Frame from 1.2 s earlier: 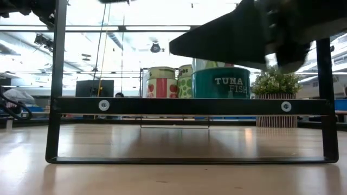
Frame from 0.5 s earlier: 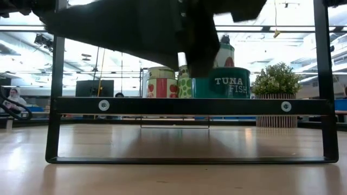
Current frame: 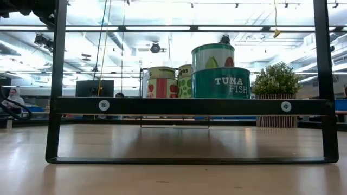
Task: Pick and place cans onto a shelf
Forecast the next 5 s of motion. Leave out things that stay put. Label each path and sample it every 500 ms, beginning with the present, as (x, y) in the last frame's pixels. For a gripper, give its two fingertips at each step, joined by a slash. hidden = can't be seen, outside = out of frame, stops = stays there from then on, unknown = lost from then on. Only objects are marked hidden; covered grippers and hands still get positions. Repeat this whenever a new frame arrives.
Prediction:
robot's right gripper: outside outside outside/(137, 7) (149, 13)/(145, 39) (156, 9)/(131, 32) (153, 48)/(119, 36) (148, 43)/(108, 24) (153, 71)/(107, 46) (151, 71)/(107, 47) (152, 40)/(117, 21) outside

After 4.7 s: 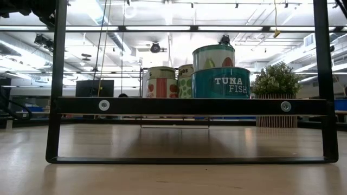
robot's left gripper: outside outside outside outside outside (70, 5)/outside (77, 9)/(72, 1) (85, 37)/(88, 35) (94, 41)/(93, 36) (92, 37)/(88, 31) (92, 41)/(88, 34)
robot's right gripper: (161, 3)/outside outside outside outside outside outside/(264, 23) (278, 4)/(263, 25) (257, 30)/(256, 45) (254, 43)/(254, 58) (253, 54)/(254, 68) (253, 55)/(255, 68)

